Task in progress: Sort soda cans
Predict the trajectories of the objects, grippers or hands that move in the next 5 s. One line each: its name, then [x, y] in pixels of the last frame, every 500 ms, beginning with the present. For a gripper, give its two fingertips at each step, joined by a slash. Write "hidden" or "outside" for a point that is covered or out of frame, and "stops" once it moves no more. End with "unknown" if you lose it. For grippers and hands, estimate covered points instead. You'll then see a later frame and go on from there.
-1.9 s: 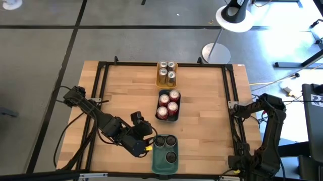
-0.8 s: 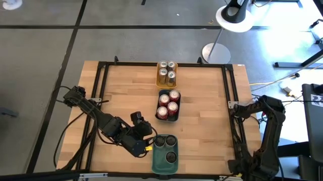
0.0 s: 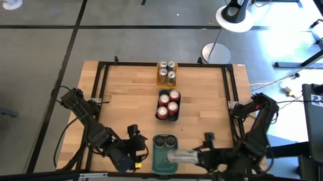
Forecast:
silver can with dark top: [184, 157] [165, 152] [164, 152] [162, 156] [160, 158] [160, 157] [160, 155] stops
robot's left gripper: [148, 139]/[149, 152] [149, 147]/[150, 157] [149, 152]/[149, 152] [151, 152]/[151, 153] [142, 147]/[142, 147] [143, 148]/[143, 148] [143, 147]/[143, 147] [144, 146]/[144, 146] [151, 142]/[151, 142] [157, 135]/[157, 135] [156, 130]/[156, 130]
robot's right gripper: [196, 162]/[194, 150] [174, 157]/[173, 146] [169, 160]/[167, 148] [162, 162]/[160, 151] [161, 165]/[158, 154] [159, 163]/[156, 154] [158, 163]/[155, 150] [169, 163]/[165, 146] [182, 155]/[180, 144] [190, 135]/[190, 127] [197, 123]/[196, 119]

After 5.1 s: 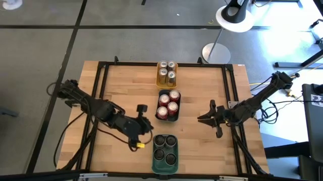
robot's left gripper: [154, 128]/[154, 128] [140, 107]/[140, 107] [131, 99]/[131, 99] [128, 102]/[128, 102] stops
robot's right gripper: [198, 121]/[197, 119] [200, 117]/[200, 116] [208, 107]/[208, 107] [206, 111]/[206, 111] [205, 115]/[205, 115] stops

